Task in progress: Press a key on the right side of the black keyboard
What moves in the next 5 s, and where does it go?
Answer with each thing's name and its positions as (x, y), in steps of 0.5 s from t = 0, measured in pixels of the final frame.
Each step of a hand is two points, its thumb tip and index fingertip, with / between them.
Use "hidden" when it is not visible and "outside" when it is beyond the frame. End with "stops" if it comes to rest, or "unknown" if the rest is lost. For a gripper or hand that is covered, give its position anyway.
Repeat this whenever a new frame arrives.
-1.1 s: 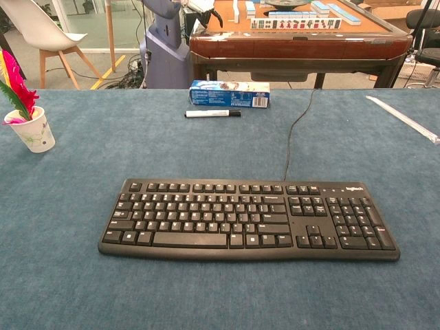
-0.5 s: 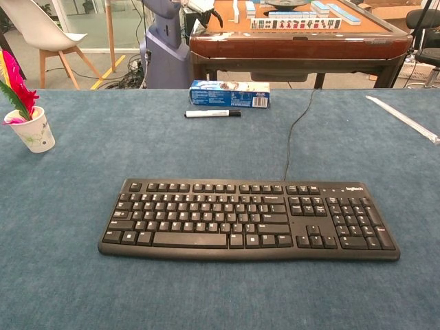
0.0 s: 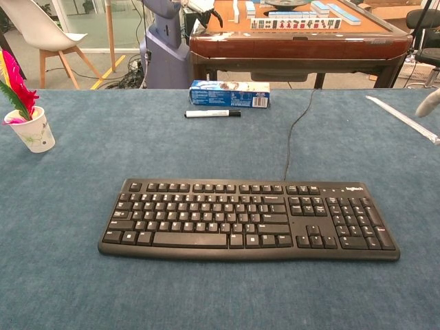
five-fingered robot hand: (439, 131)/(419, 115) (390, 164)/(357, 157) (350, 193)/(320, 201) (344, 216)/(316, 224) (345, 226)/(316, 234) (346, 229)/(318, 239) (350, 227)/(321, 236) (383, 201)/(348, 201) (438, 189)/(394, 161) outside outside

